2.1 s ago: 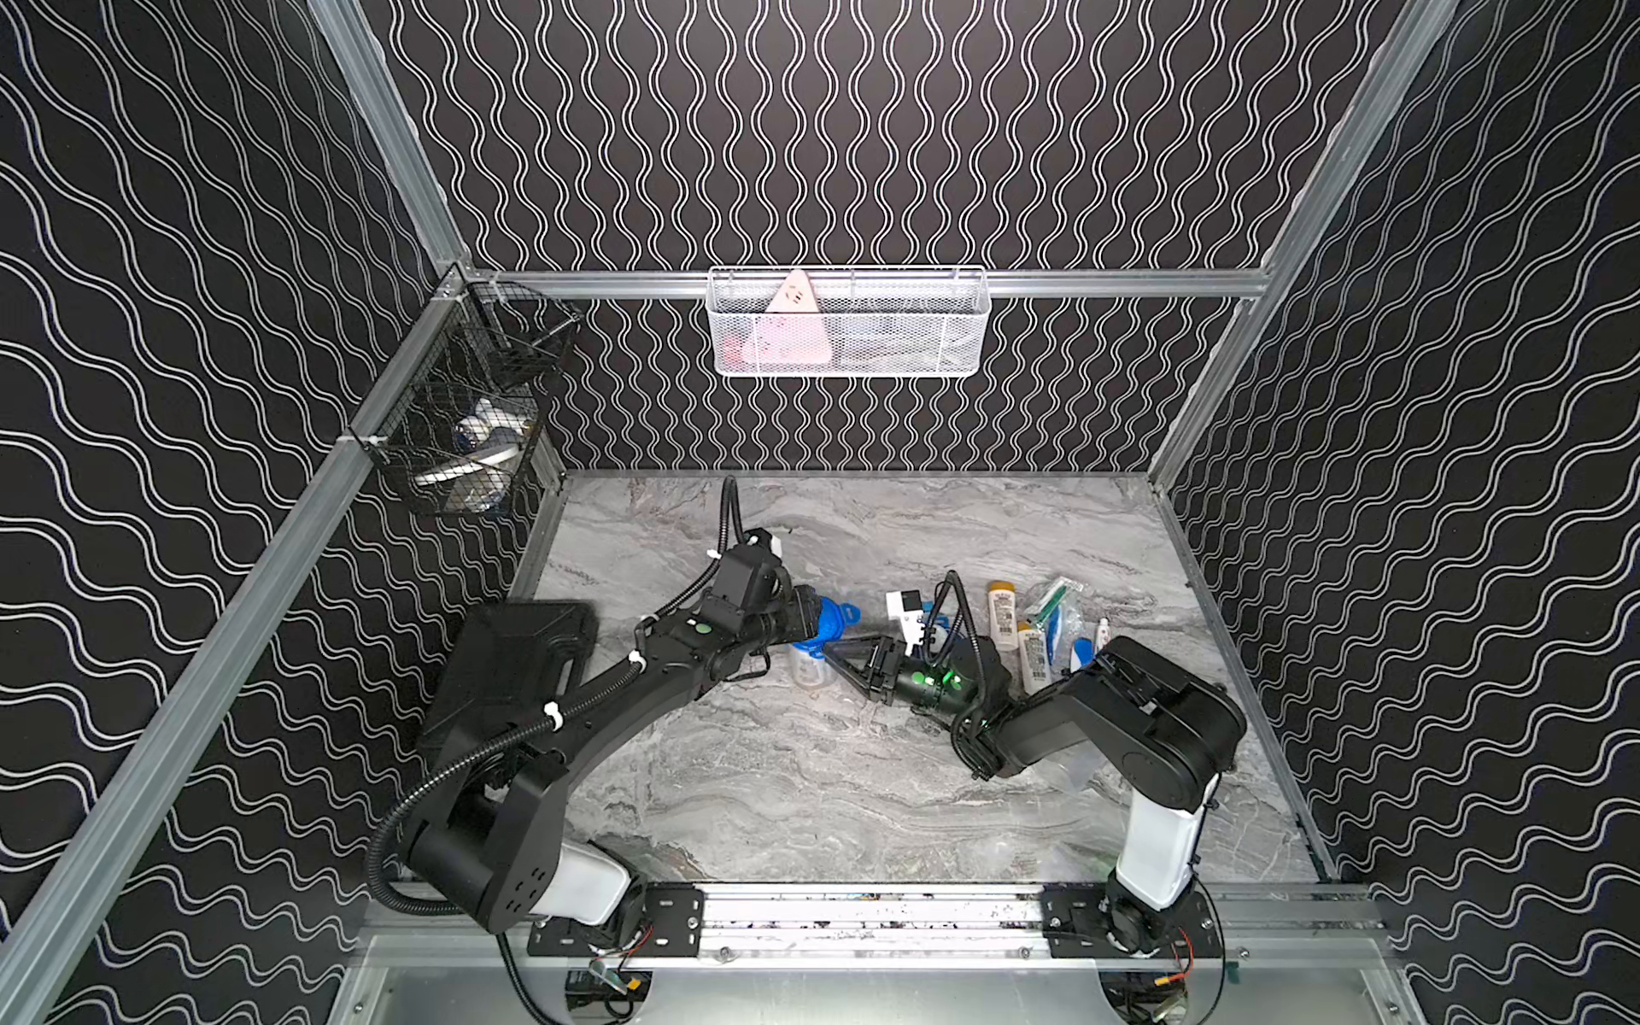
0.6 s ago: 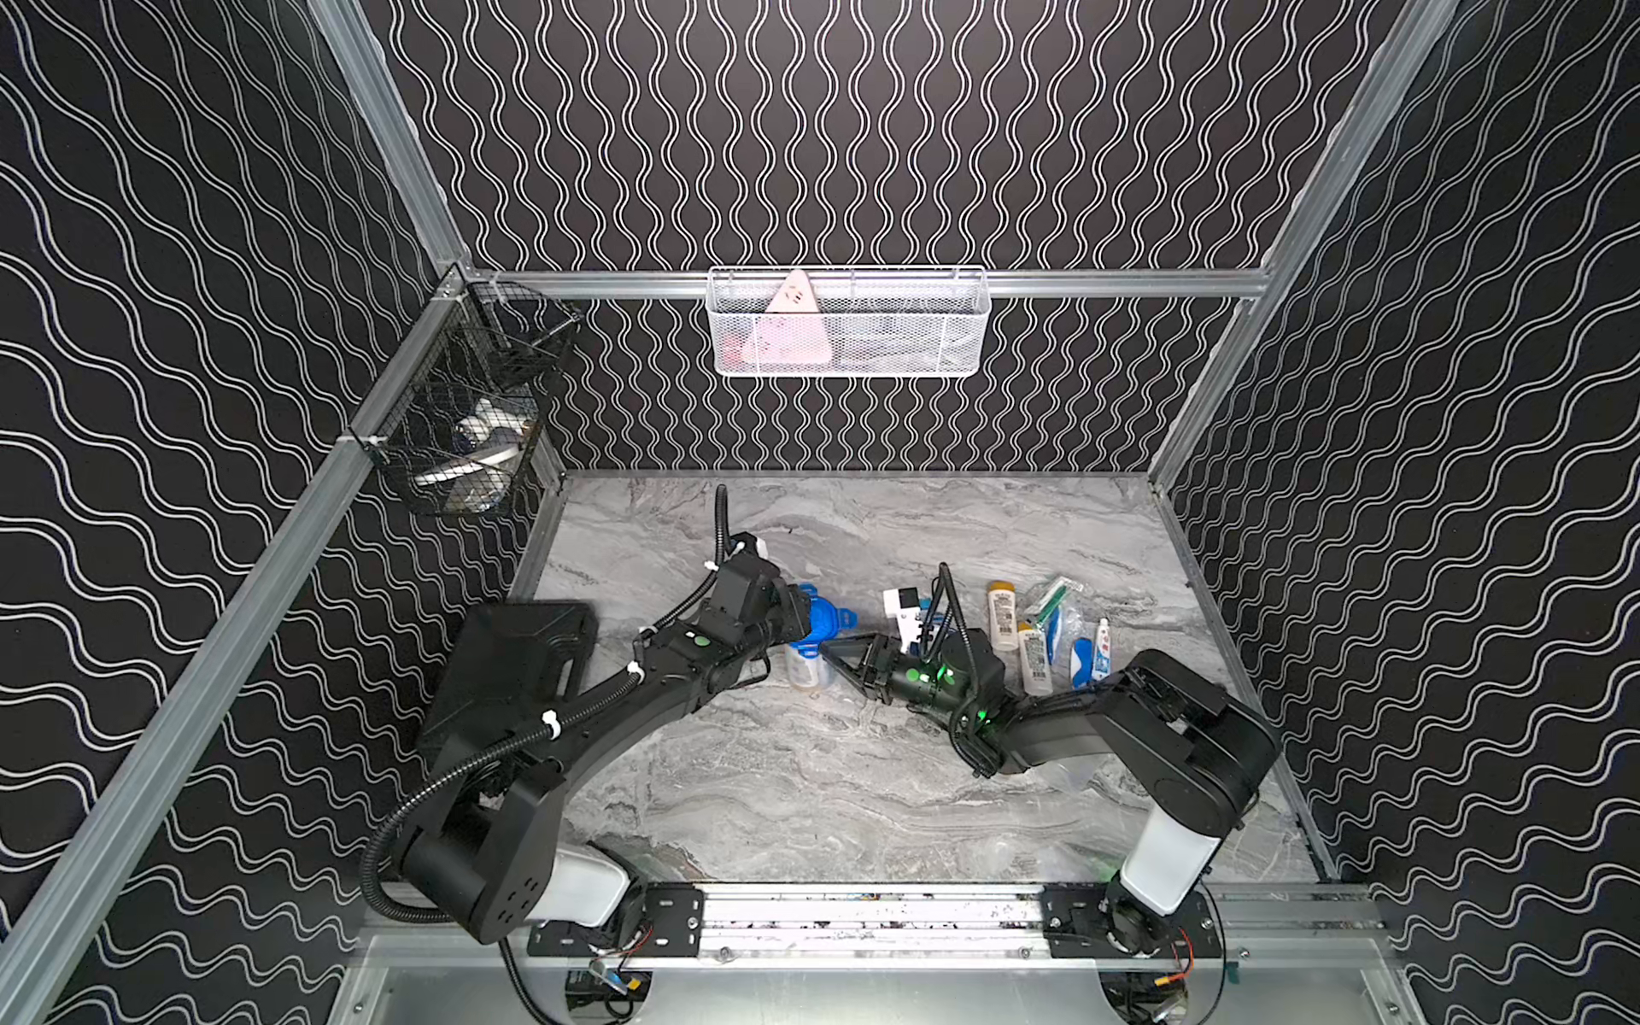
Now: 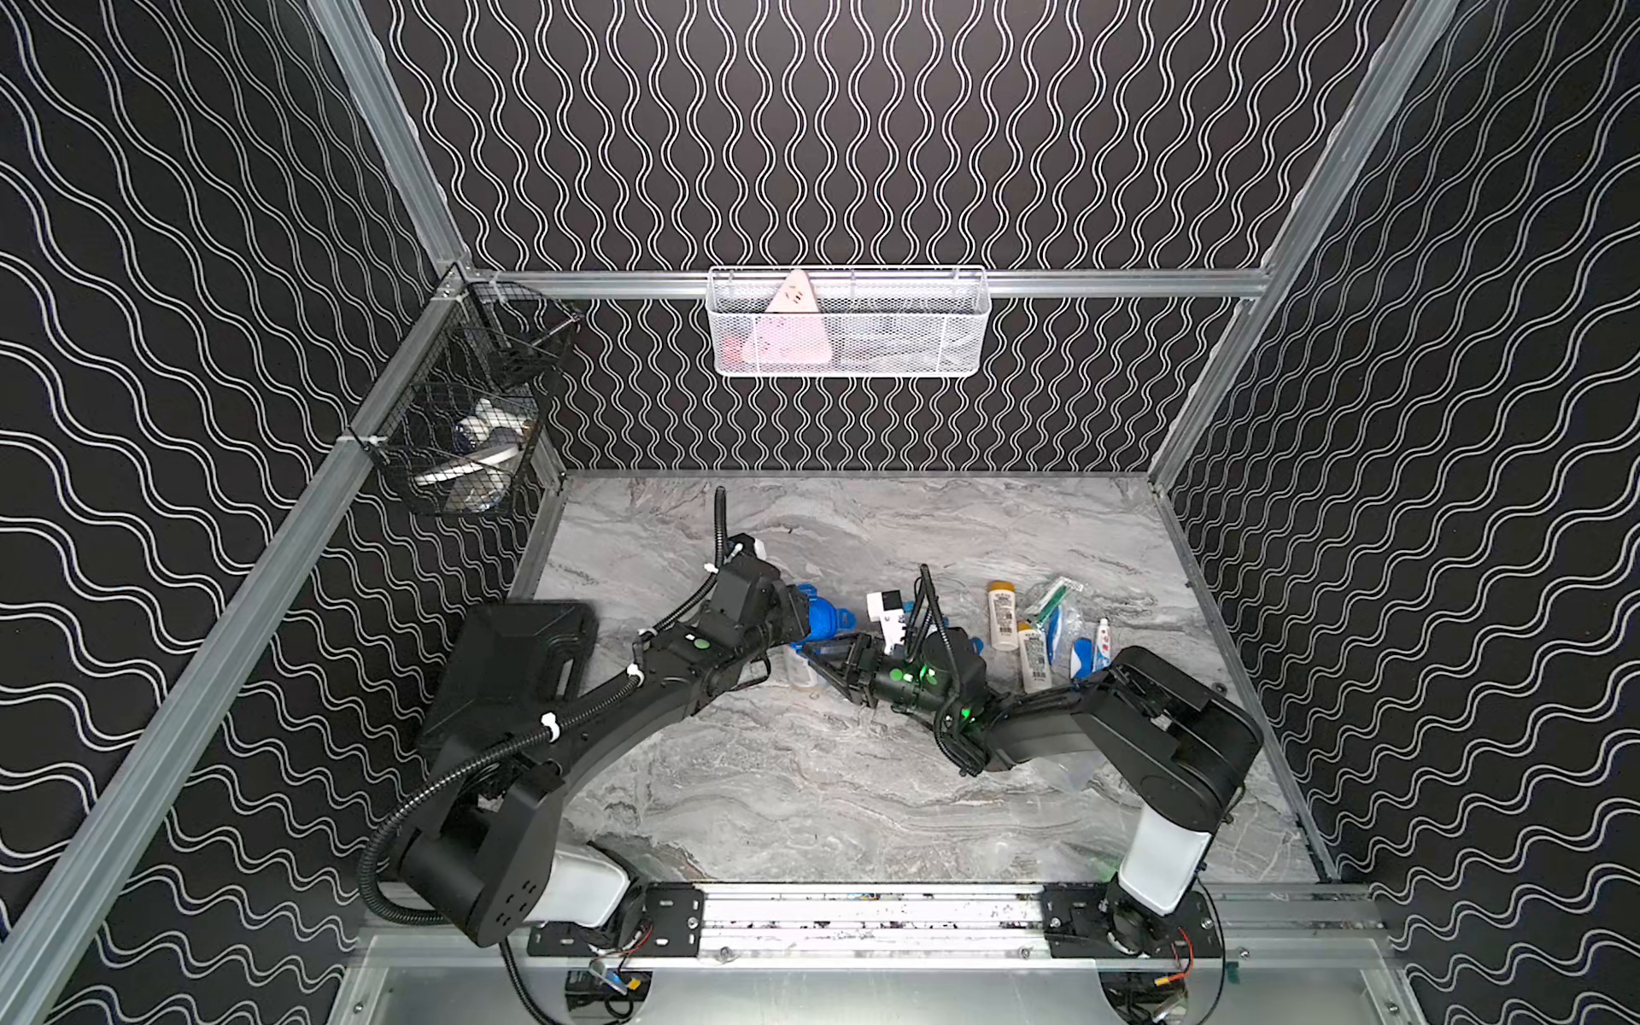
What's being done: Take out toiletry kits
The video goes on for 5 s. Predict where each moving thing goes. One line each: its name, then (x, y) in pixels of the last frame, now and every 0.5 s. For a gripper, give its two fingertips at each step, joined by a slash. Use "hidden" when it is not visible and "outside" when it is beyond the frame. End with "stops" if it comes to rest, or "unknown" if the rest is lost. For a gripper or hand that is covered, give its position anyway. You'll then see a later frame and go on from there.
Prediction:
blue clip lid: (817, 615) (812, 618) (849, 840) (856, 884) (855, 885) (843, 876) (802, 829) (799, 815) stops
clear plastic container: (807, 653) (805, 656) (903, 709) (932, 717) (930, 710) stops
green round tin: hidden hidden (894, 828) (901, 864) (905, 864) hidden (905, 864) (905, 864) hidden (853, 812) (853, 812)
white round packet: hidden hidden (820, 838) (820, 838) (820, 838) (810, 833) (766, 812) stops
robot's left gripper: (776, 619)/(804, 611) (772, 620)/(801, 612) (728, 720)/(762, 718) (734, 701)/(780, 695) (740, 713)/(779, 705) (702, 705)/(742, 686) (703, 706)/(742, 688) (719, 707)/(756, 692) (723, 705)/(760, 690) (814, 753)/(842, 751) (930, 788)/(948, 792)
robot's right gripper: (805, 645)/(811, 658) (811, 650)/(813, 656) (822, 648)/(823, 650) (864, 648)/(899, 662) (882, 855)/(912, 840) (878, 932)/(904, 922) (826, 829)/(846, 826) (897, 878)/(920, 869) (874, 848)/(892, 842) (918, 670)/(964, 679) (955, 649)/(983, 667)

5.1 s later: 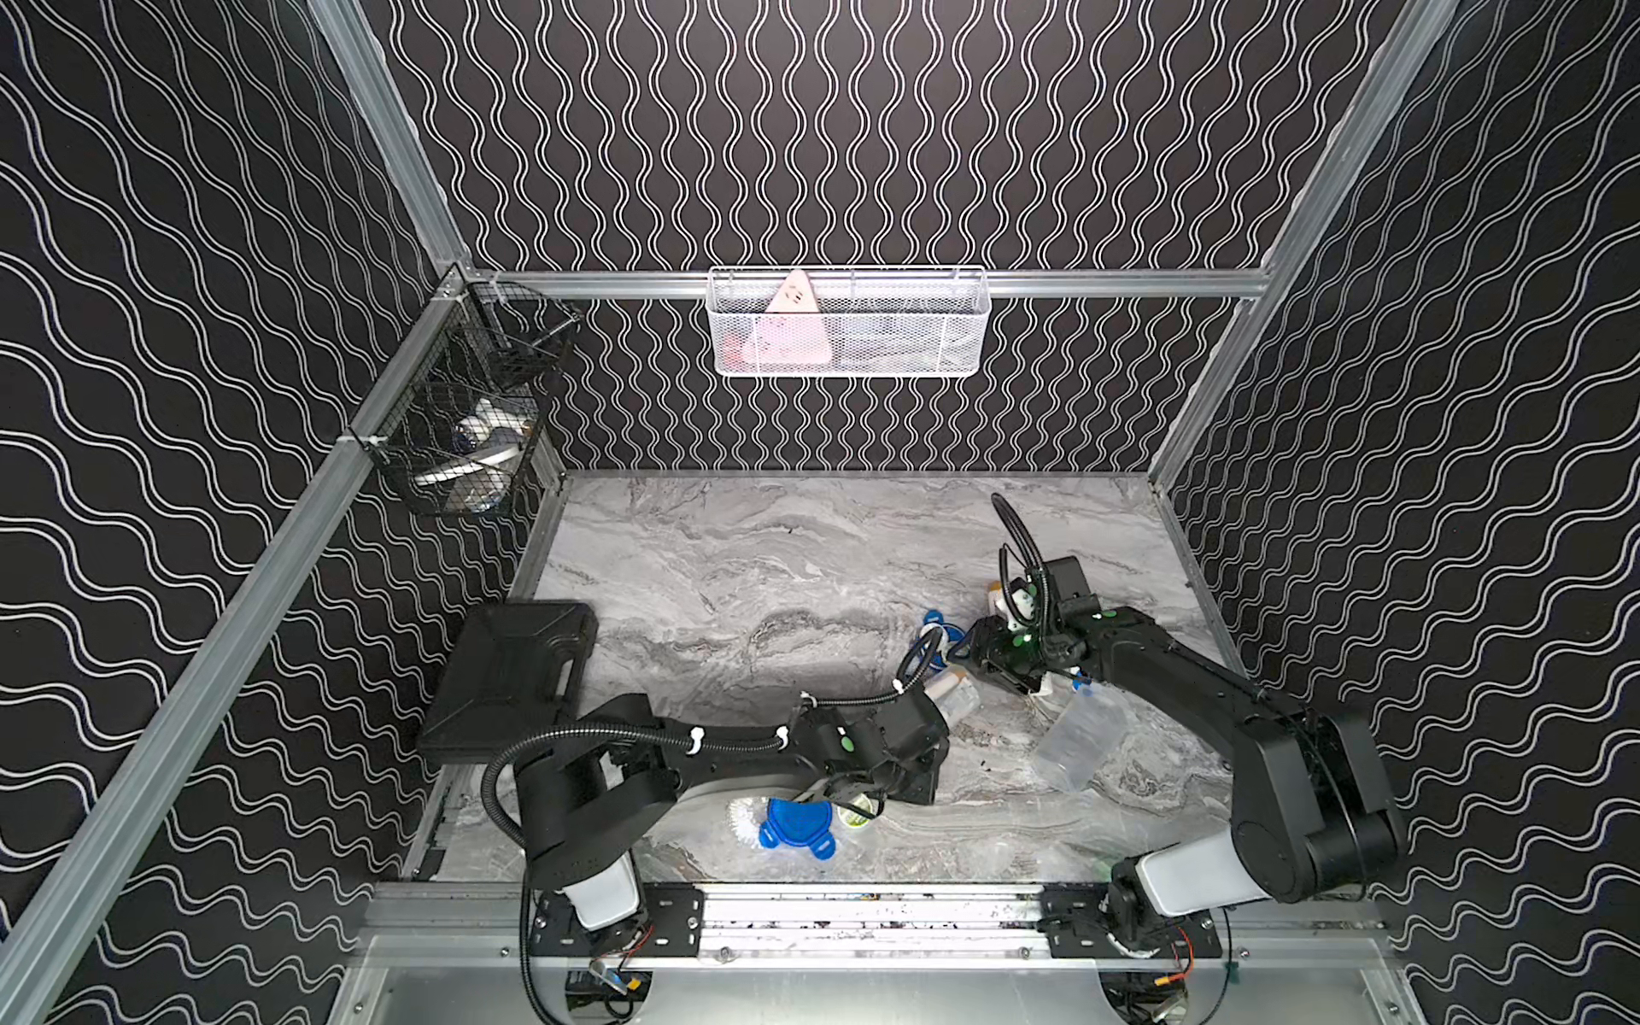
clear plastic container: (935, 702) (897, 714) (885, 709) (882, 698) (872, 699) (860, 725) (839, 725) (815, 715) stops
white wrapped soap: hidden hidden hidden (799, 694) (799, 694) (799, 694) (799, 694) (799, 694) (776, 646) stops
white bottle with orange cap: hidden (887, 720) hidden hidden hidden (872, 730) (849, 729) (817, 710) (677, 595) (651, 569) (651, 569)
small toothpaste tube: hidden hidden hidden hidden hidden hidden (828, 745) (799, 728) (725, 605) (715, 592) (715, 592)
robot's left gripper: (917, 776)/(934, 779) (839, 731)/(861, 732) (815, 698)/(841, 697) (748, 676)/(777, 667) (752, 689)/(780, 678) (723, 702)/(751, 684) stops
robot's right gripper: (948, 655)/(974, 673) (907, 722)/(939, 734) (878, 706)/(931, 695) (868, 740)/(906, 725) (866, 725)/(906, 716) (829, 745)/(870, 743) (801, 741)/(841, 759) (775, 722)/(814, 748) (779, 718)/(817, 744) (778, 722)/(817, 747) (773, 733)/(814, 751)

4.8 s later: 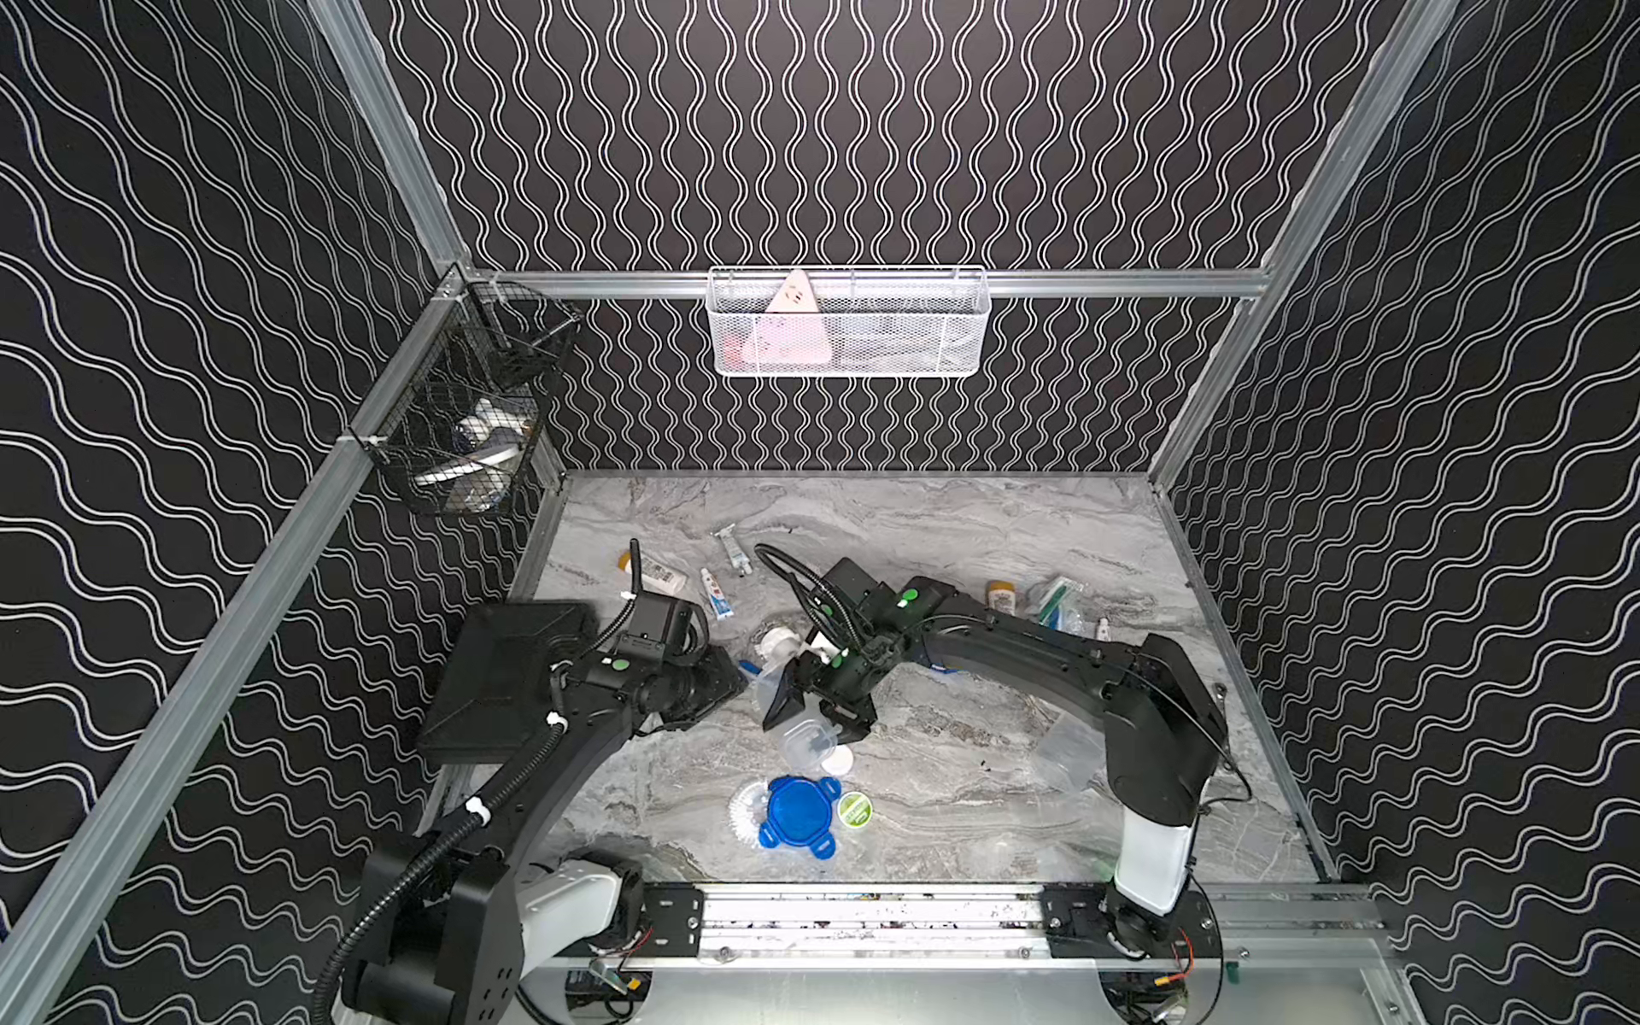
clear plastic container: (812, 717) (824, 702) (866, 633) (824, 645) (802, 646) (864, 646) (891, 642) stops
robot's left gripper: (717, 701)/(747, 681) (714, 695)/(745, 676) (703, 695)/(735, 678) (697, 699)/(730, 683) (696, 701)/(729, 685) (685, 656)/(723, 640) (620, 594)/(677, 575) (580, 615)/(647, 595) (597, 646)/(662, 636) (636, 625)/(697, 621) (637, 618)/(699, 614)
robot's right gripper: (769, 726)/(809, 746) (767, 711)/(809, 716) (846, 654)/(886, 643) (816, 682)/(851, 662) (792, 681)/(844, 653) (847, 593)/(915, 571) (1010, 597)/(1094, 603) (1035, 607)/(1104, 630) (1140, 652)/(1203, 699) (1084, 601)/(1145, 624) (1068, 598)/(1126, 617)

